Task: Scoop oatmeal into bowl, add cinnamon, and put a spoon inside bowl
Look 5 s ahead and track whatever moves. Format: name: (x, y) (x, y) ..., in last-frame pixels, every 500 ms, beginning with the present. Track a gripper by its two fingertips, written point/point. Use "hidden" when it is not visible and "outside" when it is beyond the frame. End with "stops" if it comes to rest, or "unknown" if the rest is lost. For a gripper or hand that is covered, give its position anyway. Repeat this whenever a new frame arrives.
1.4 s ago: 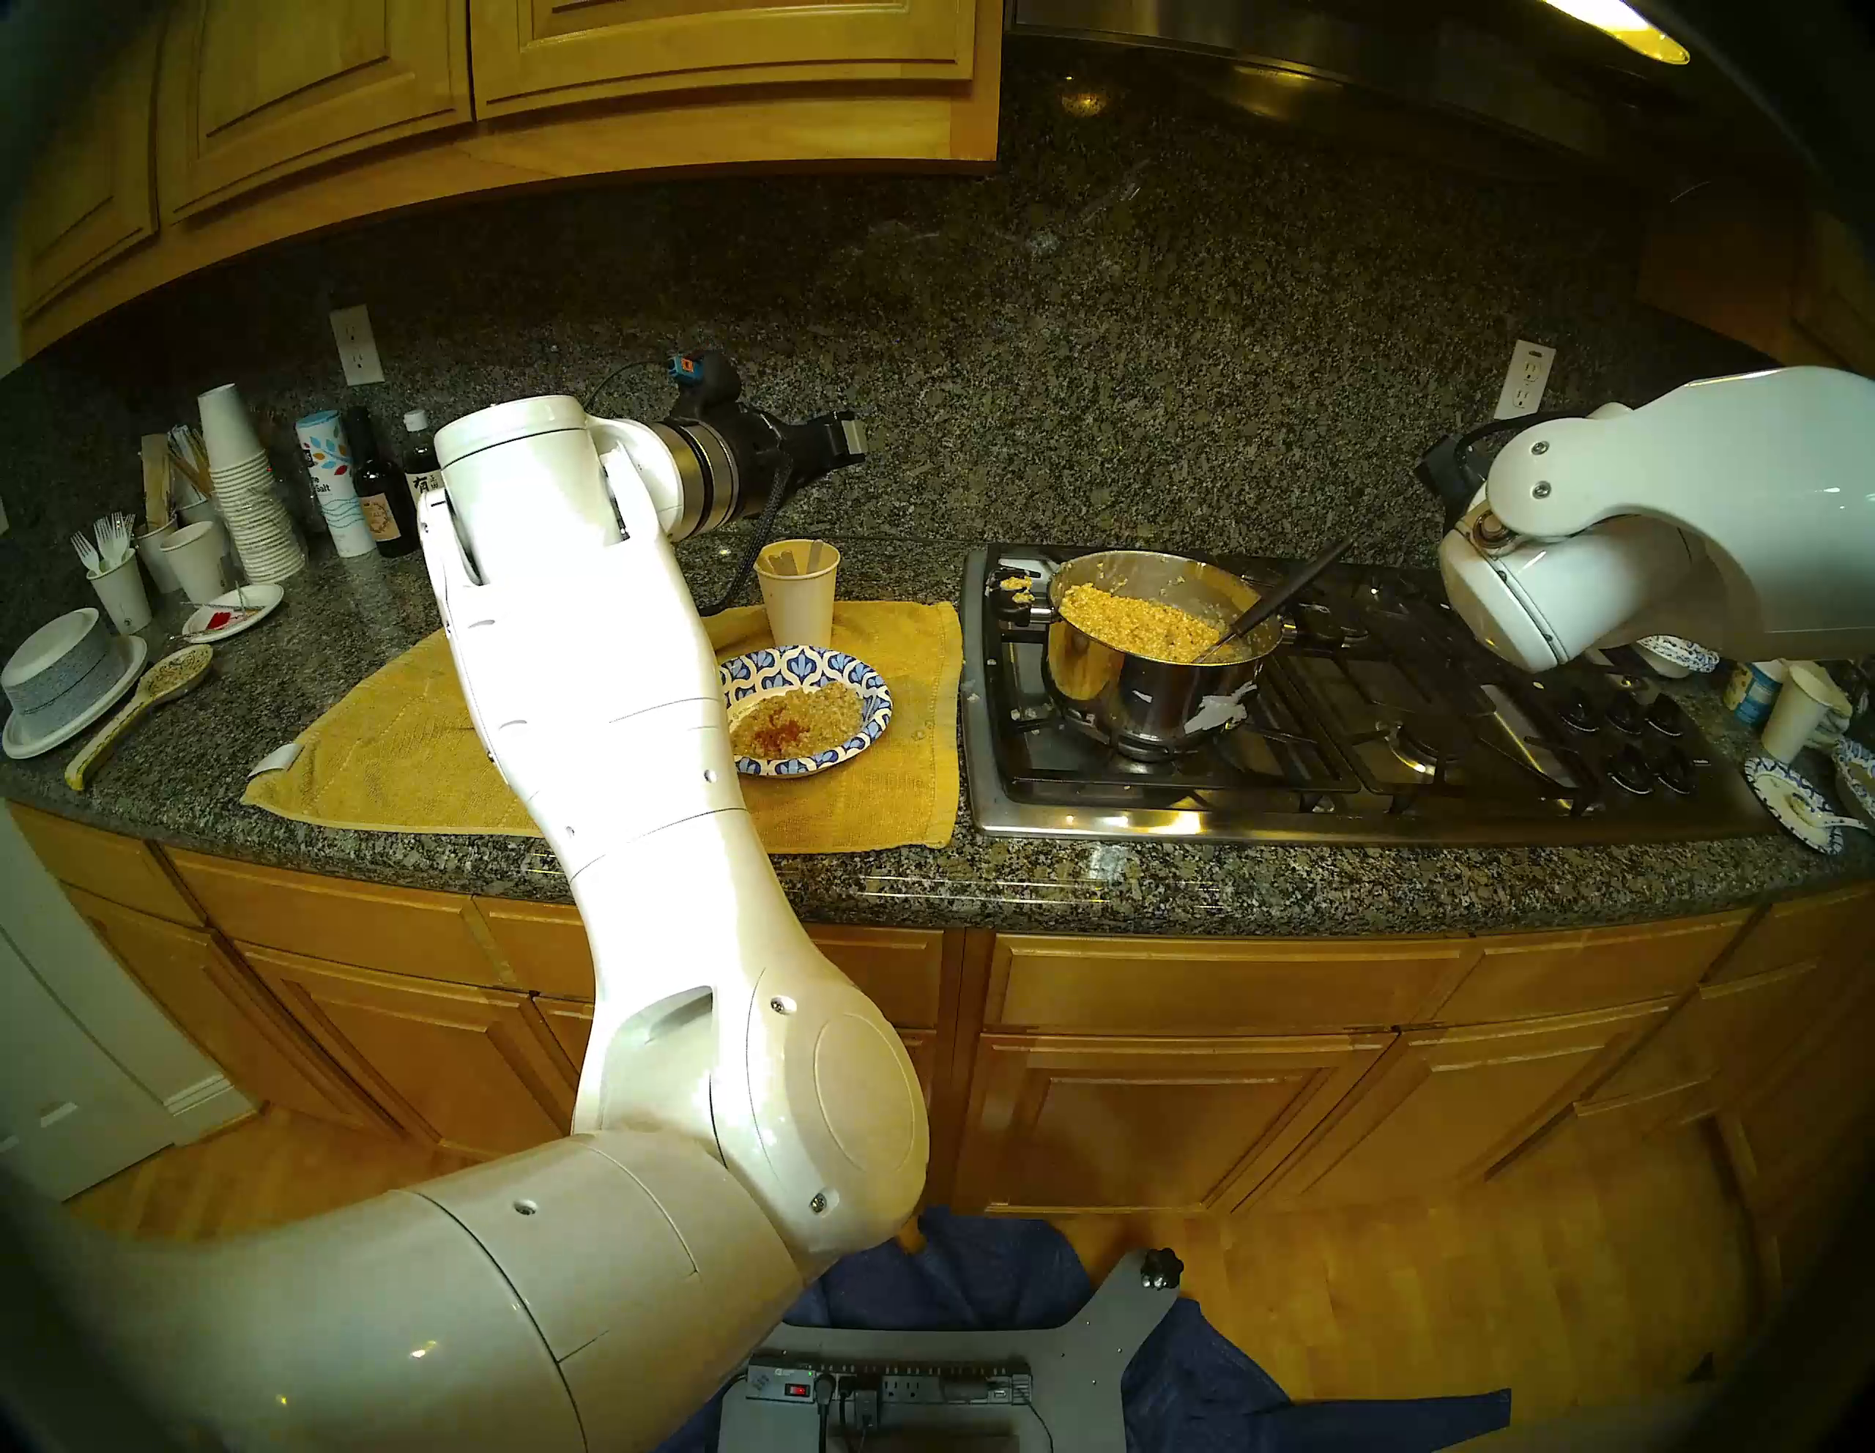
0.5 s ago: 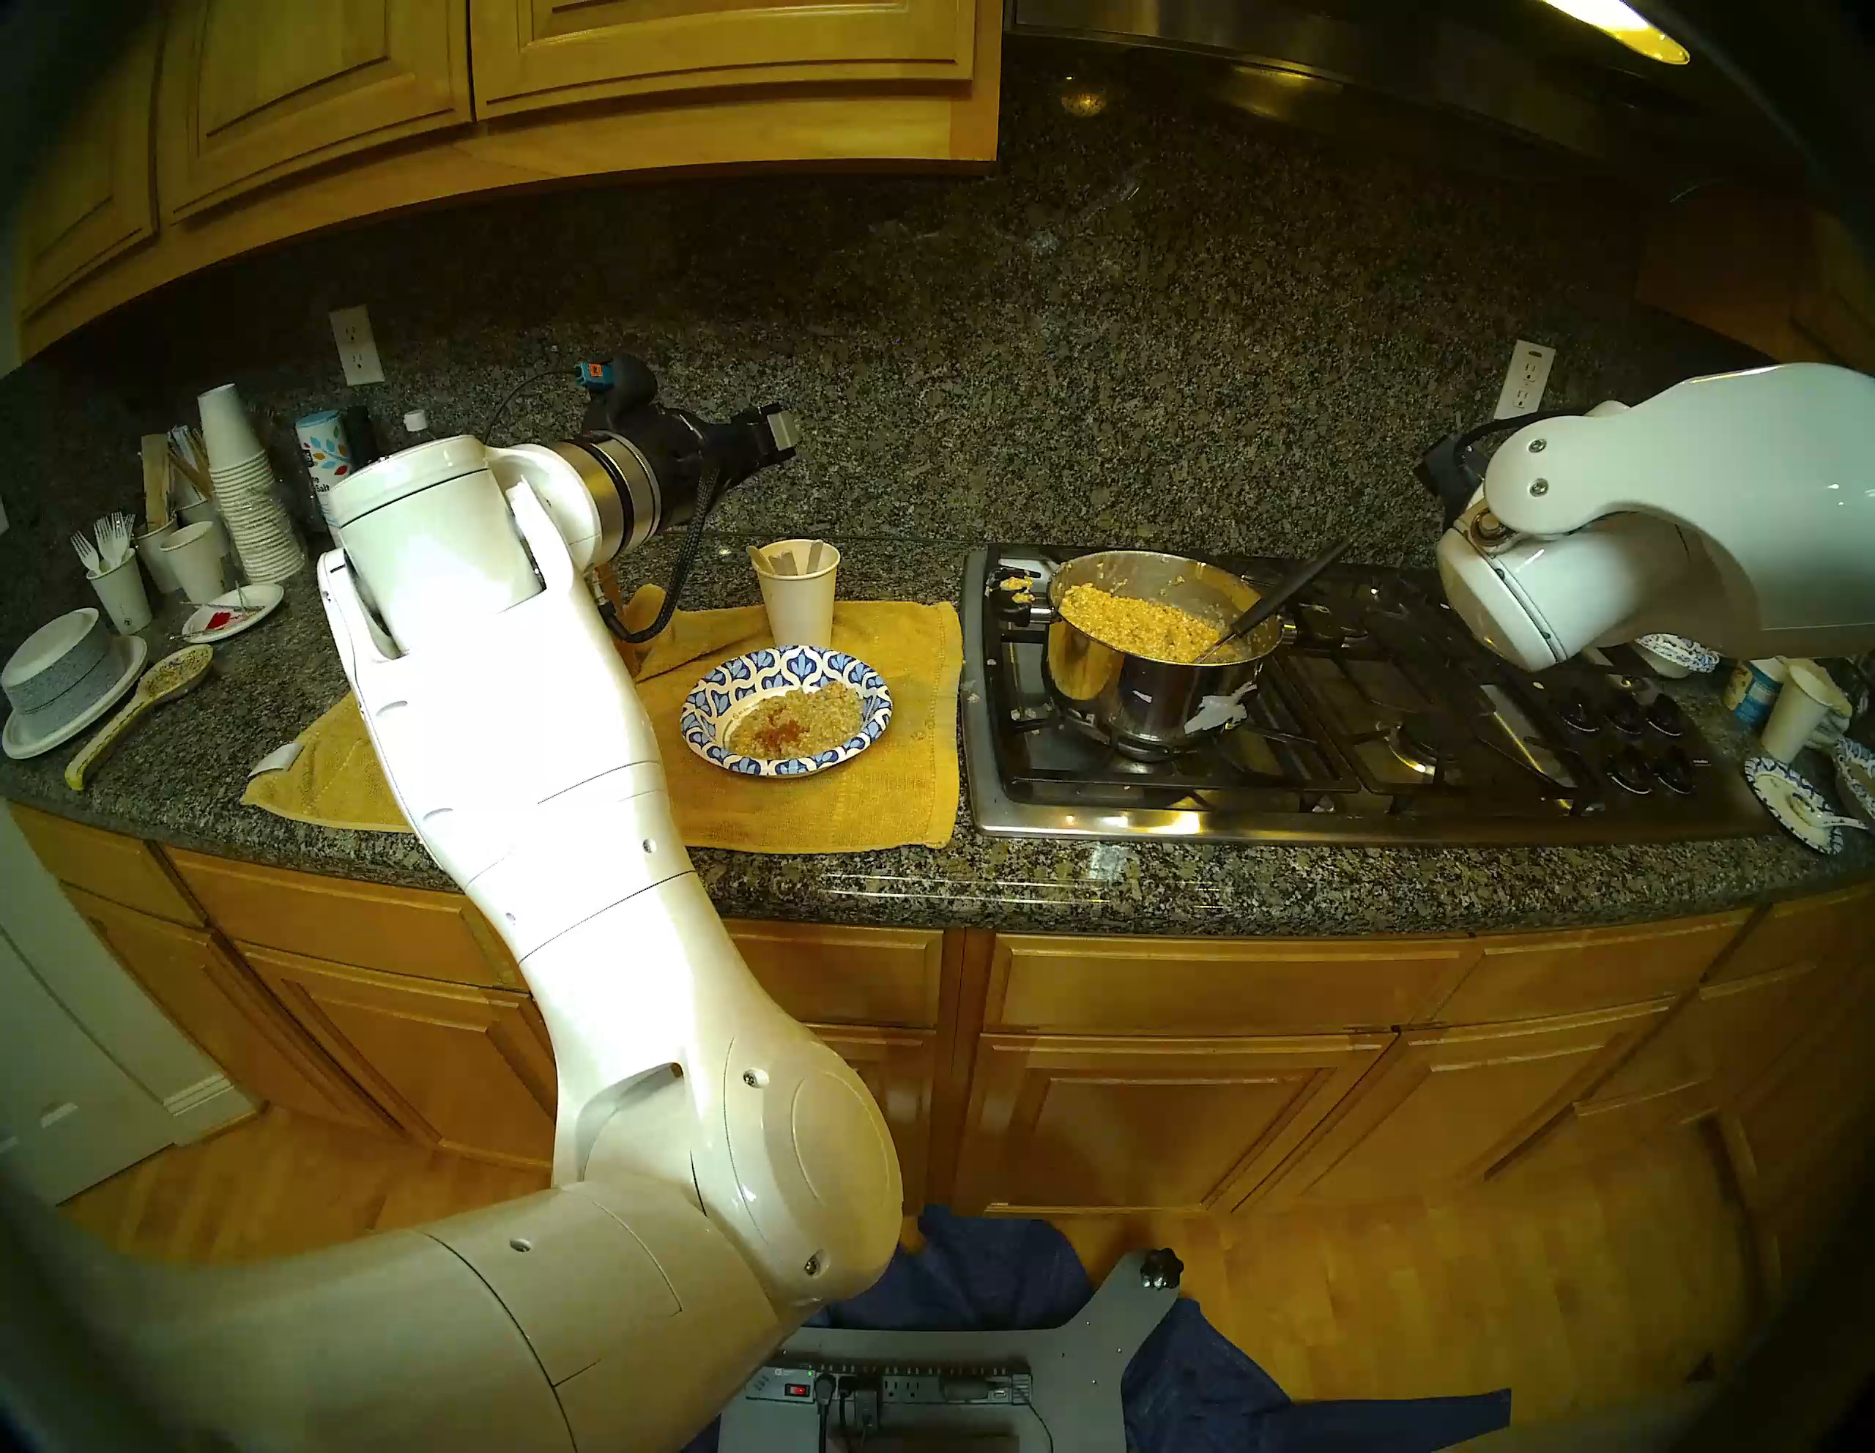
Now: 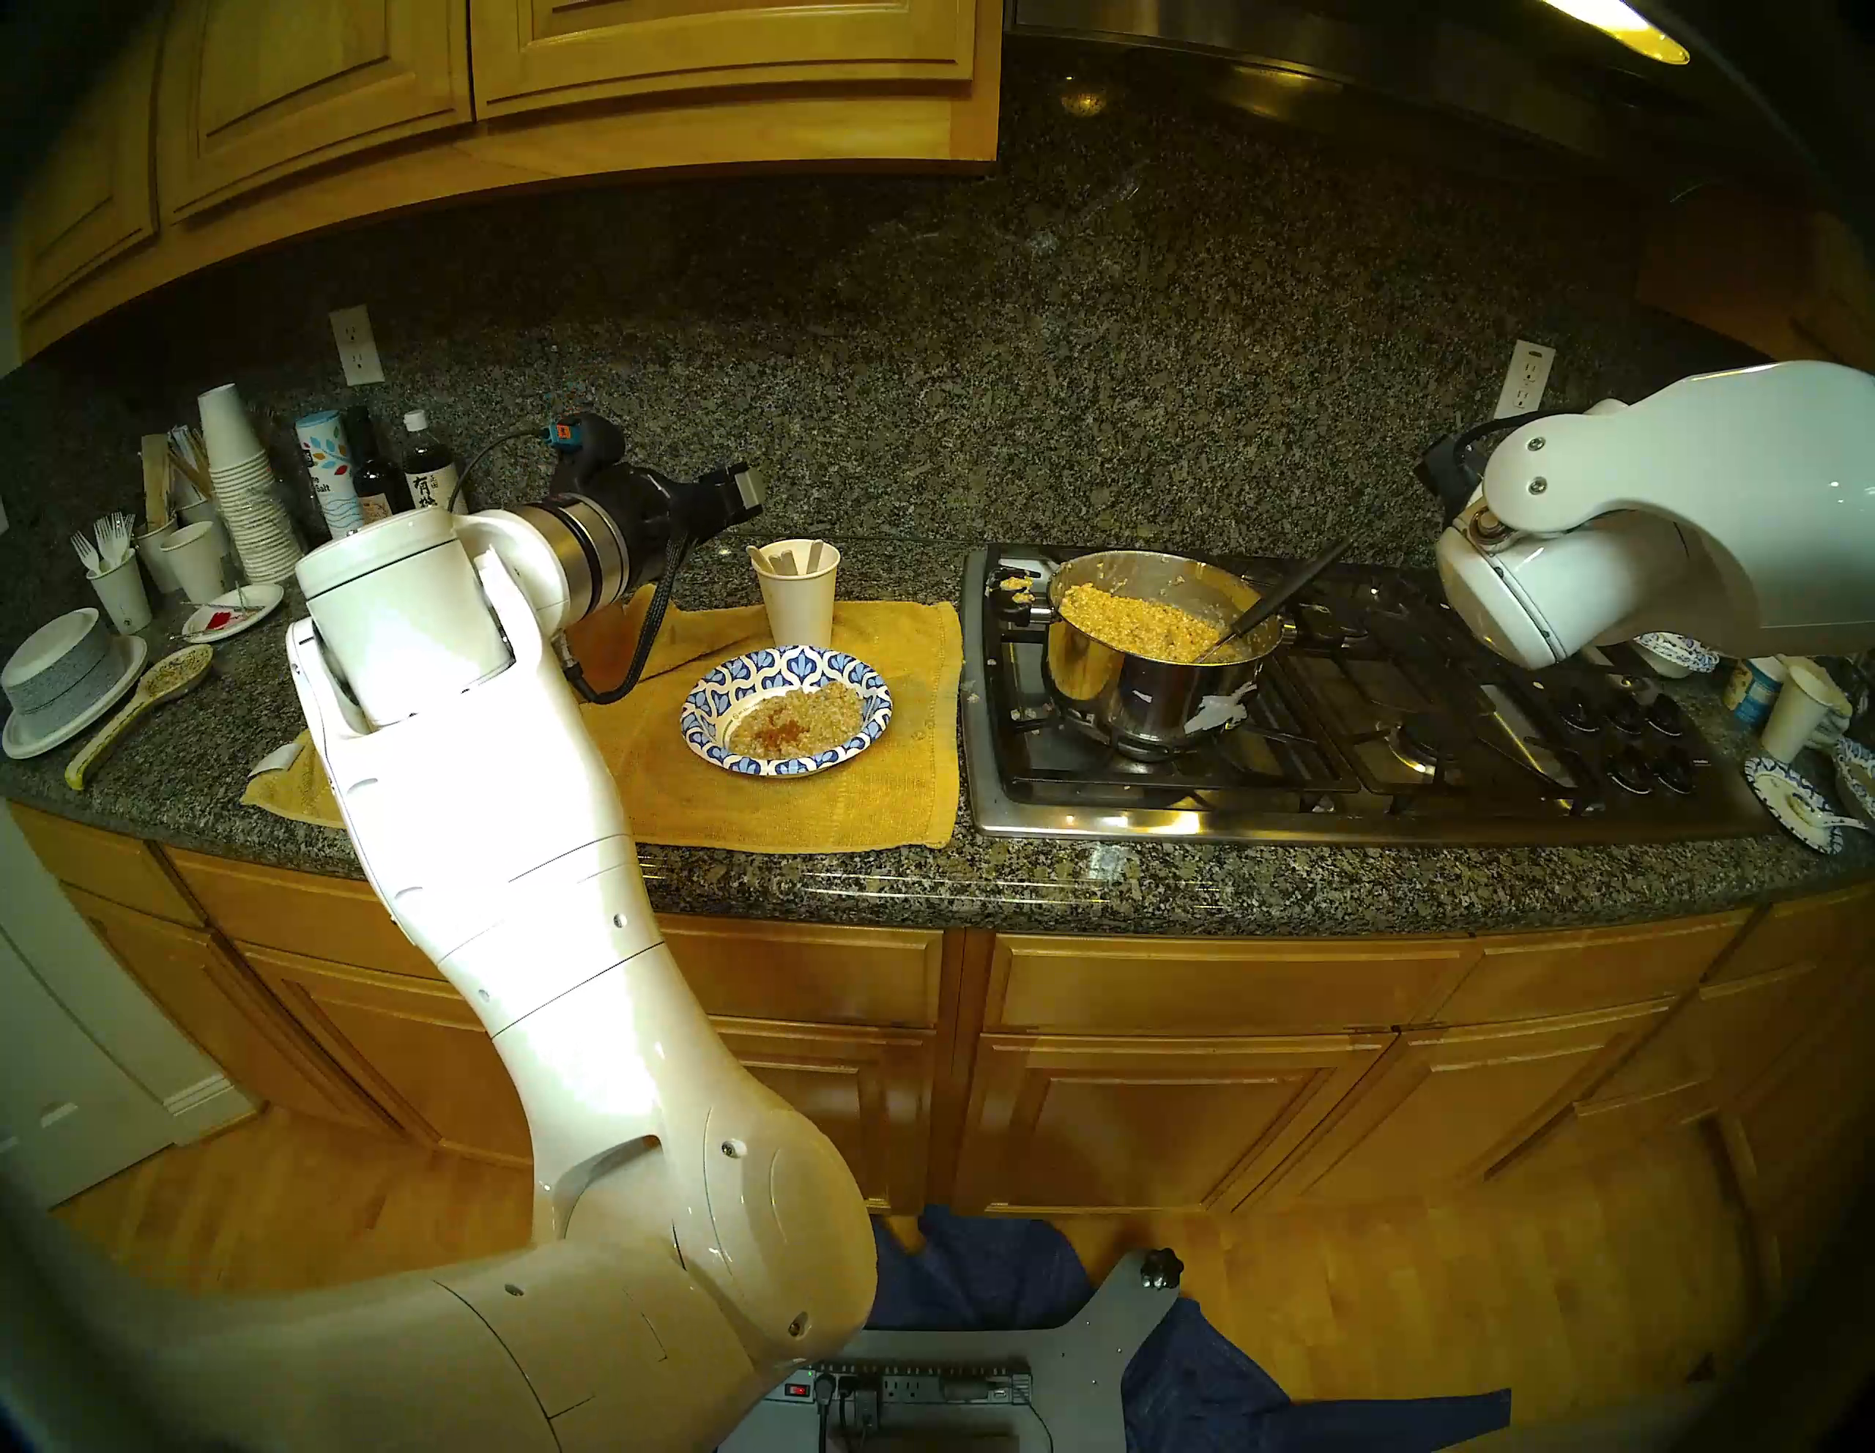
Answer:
robot's left gripper: (654, 504)/(735, 479) (623, 572)/(704, 552) (618, 621)/(700, 609) (627, 629)/(711, 629) (641, 618)/(726, 630) (656, 607)/(739, 631) (681, 600)/(761, 631) (695, 602)/(772, 640) (706, 608)/(778, 652) (701, 607)/(768, 654) (678, 640)/(738, 681)
robot's right gripper: (1530, 570)/(1464, 483) (1530, 569)/(1465, 481) (1531, 564)/(1466, 477) (1532, 558)/(1468, 471) (1534, 553)/(1469, 465) (1535, 549)/(1470, 461) (1536, 547)/(1471, 458) stops

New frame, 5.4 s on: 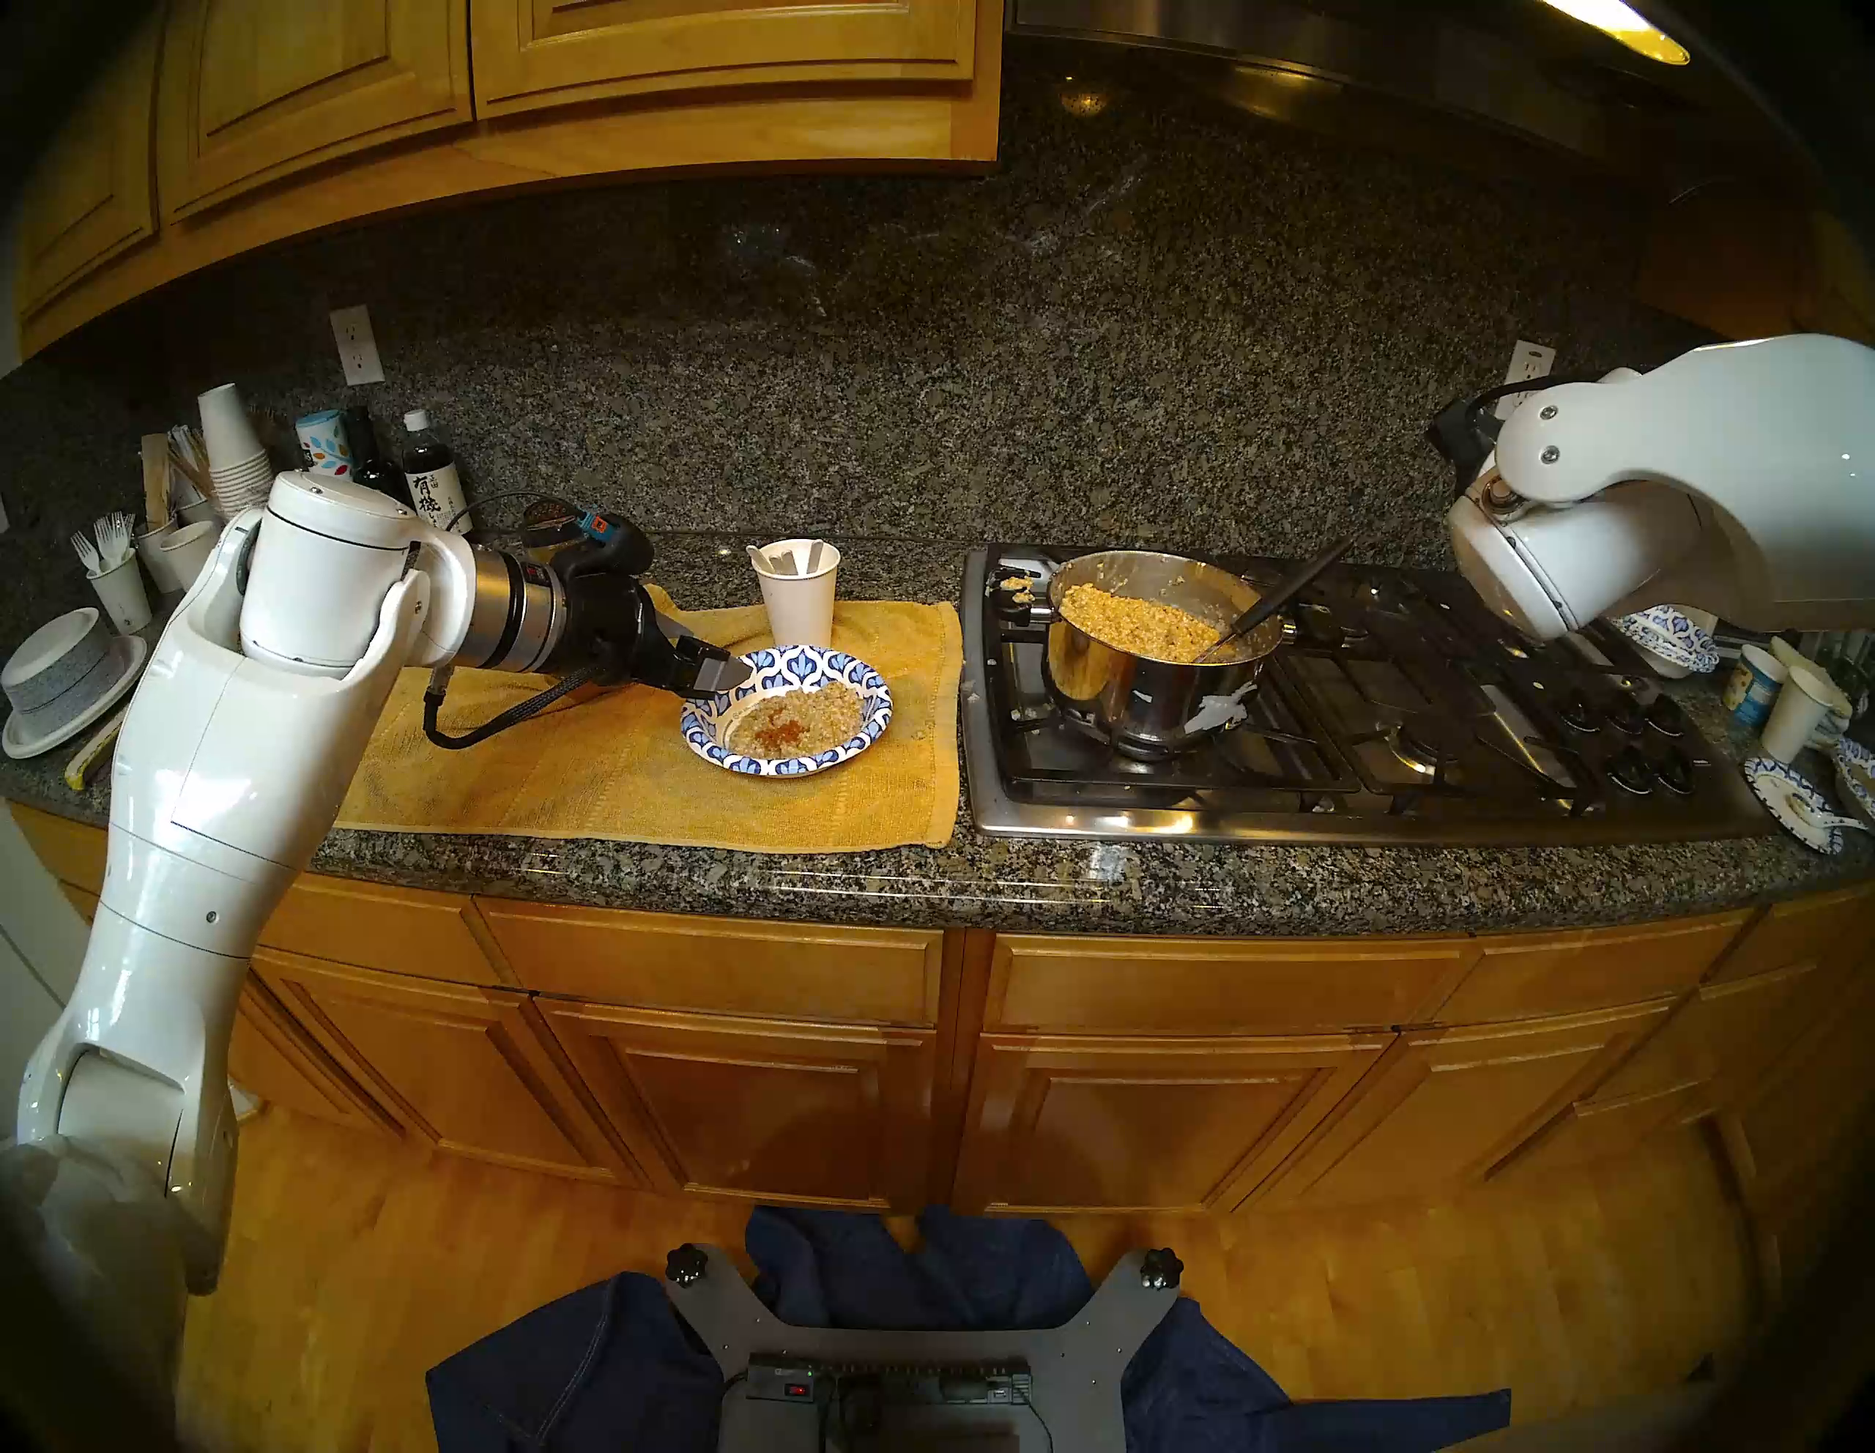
robot's left gripper: (654, 619)/(713, 658) (656, 613)/(713, 645) (647, 575)/(704, 599) (663, 542)/(721, 562) (673, 538)/(730, 553) (678, 525)/(736, 539) (669, 515)/(727, 529) (679, 525)/(736, 541) (691, 526)/(746, 544) stops

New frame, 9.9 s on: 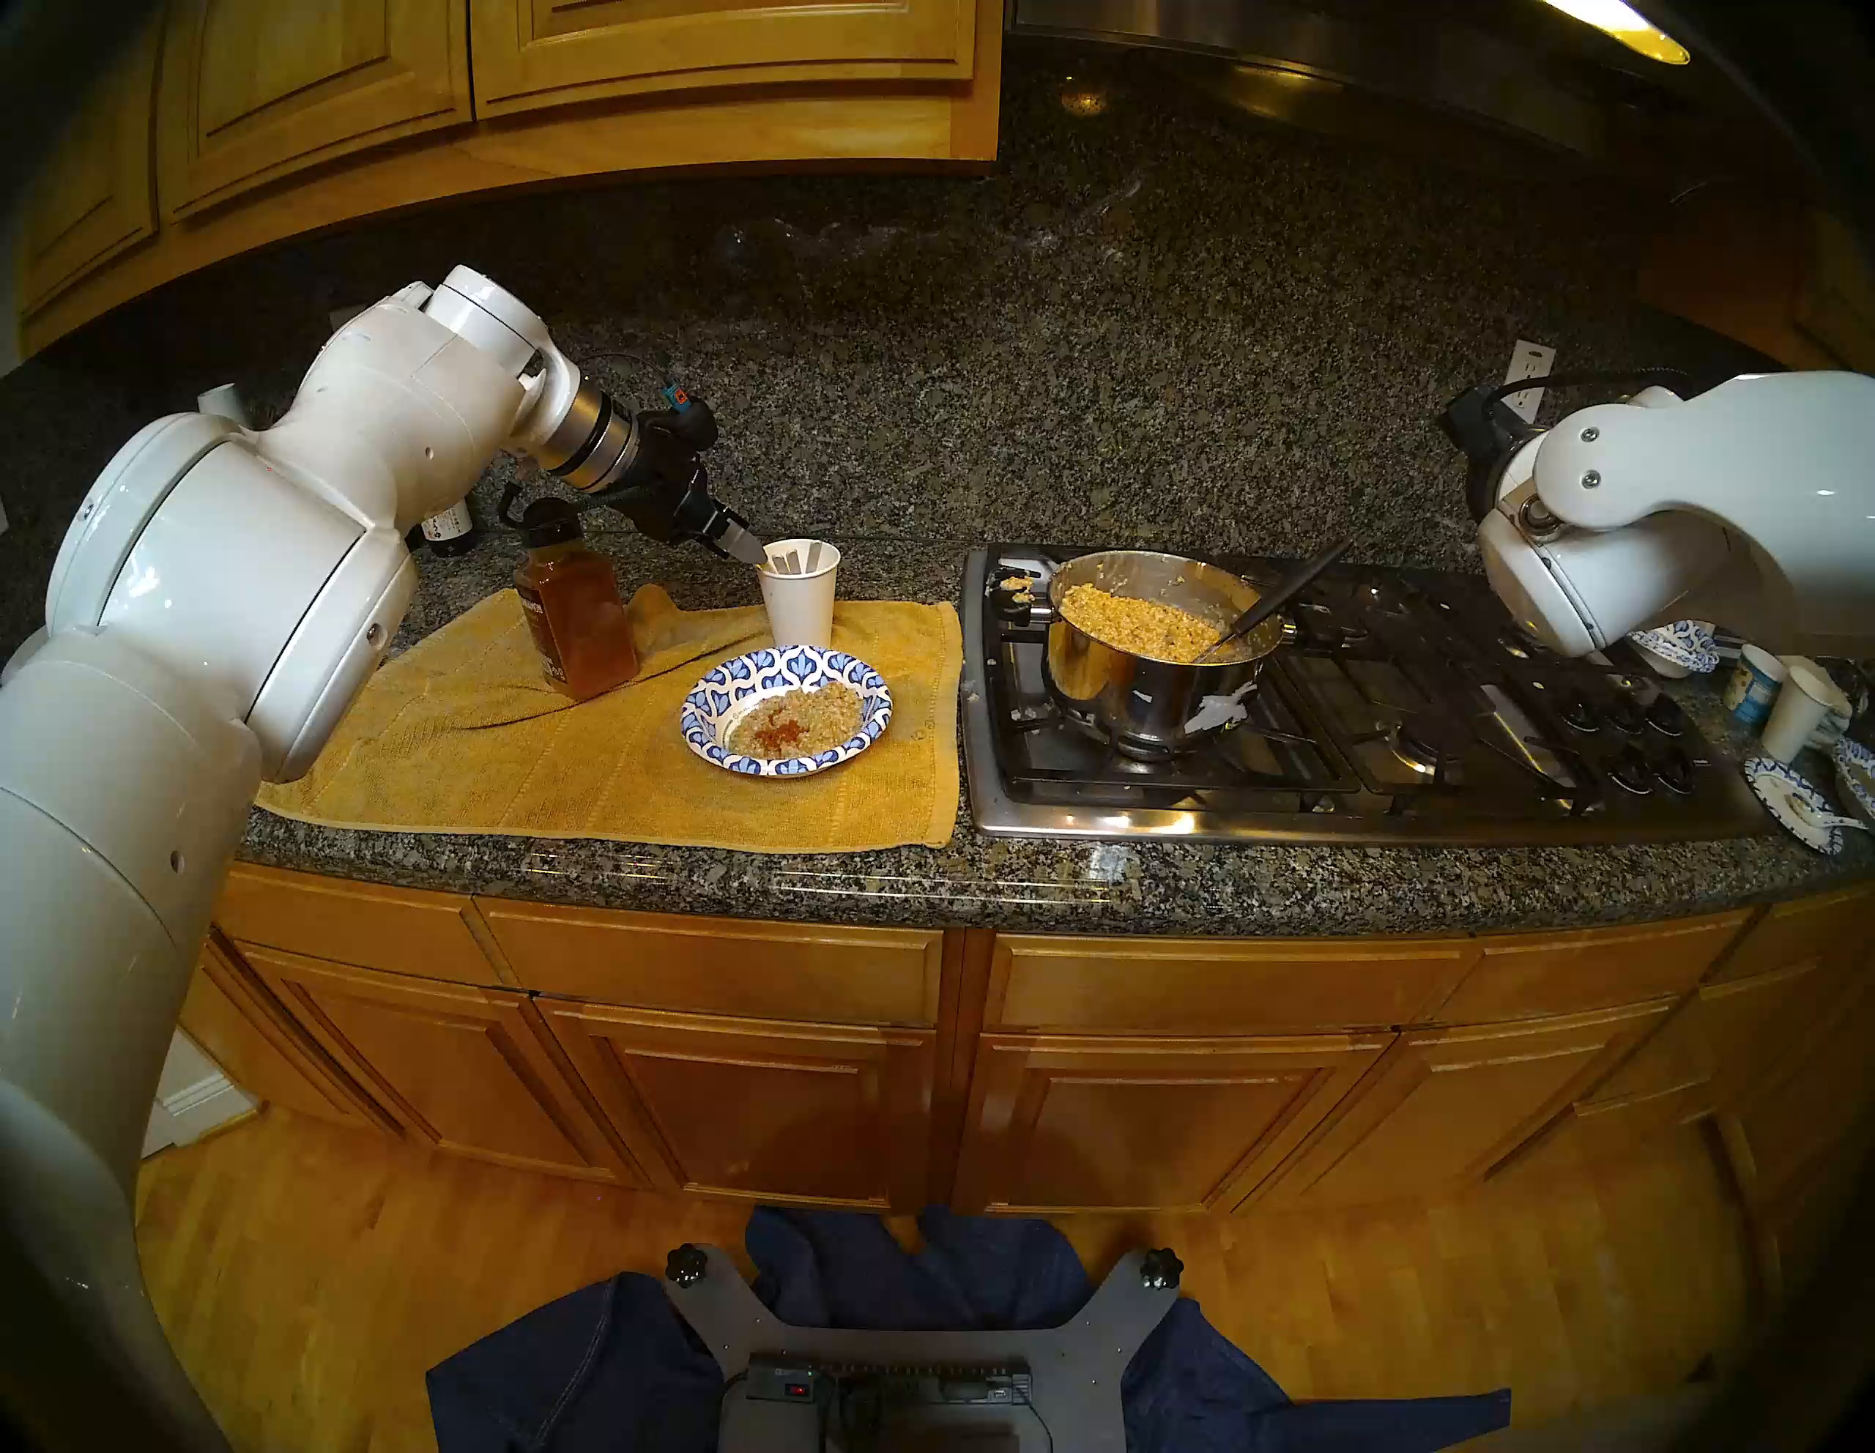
white plastic spoon: (785, 589) (785, 589) (785, 589) (788, 585) (794, 577) (800, 551) (794, 510) (810, 460) (821, 472) (836, 515) (839, 555)
robot's left gripper: (714, 518)/(740, 535) (720, 515)/(747, 533) (734, 522)/(738, 525) (739, 524)/(741, 525) (747, 506)/(749, 507) (749, 469)/(750, 470) (731, 427)/(733, 428) (745, 351)/(746, 352) (759, 369)/(759, 371) (783, 411)/(783, 413) (792, 441)/(792, 443)

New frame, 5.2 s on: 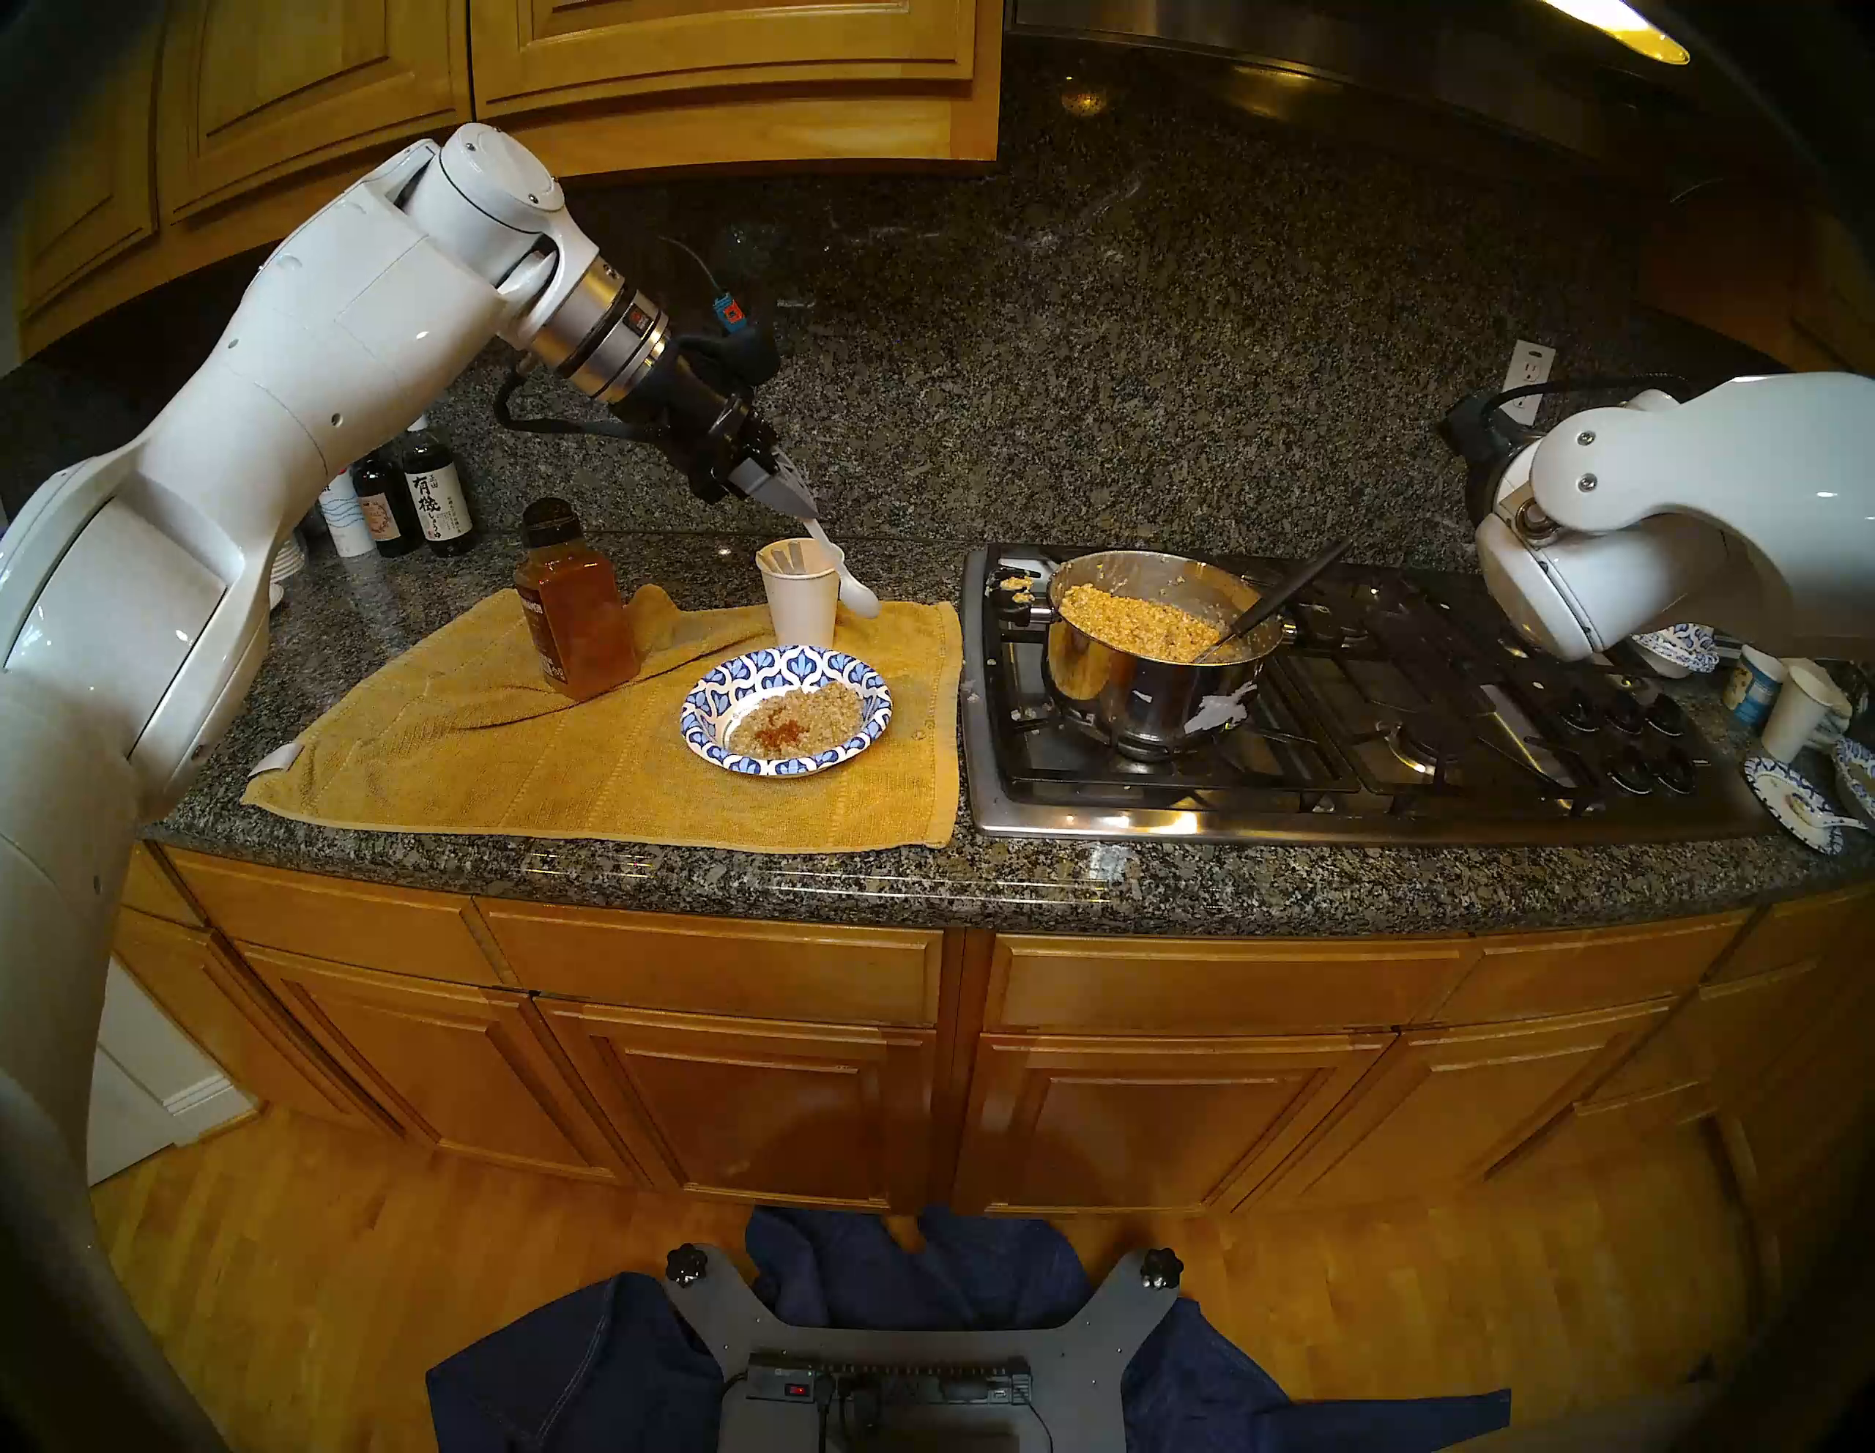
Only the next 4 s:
white plastic spoon: (841, 571) (826, 592) (821, 658) (799, 725) stops
robot's left gripper: (784, 469)/(784, 471) (762, 495)/(761, 497) (758, 549)/(757, 551) (735, 643)/(734, 646) (698, 722)/(698, 725) (588, 665)/(588, 668) (547, 569)/(581, 634) (485, 615)/(530, 657) (475, 642)/(518, 678)

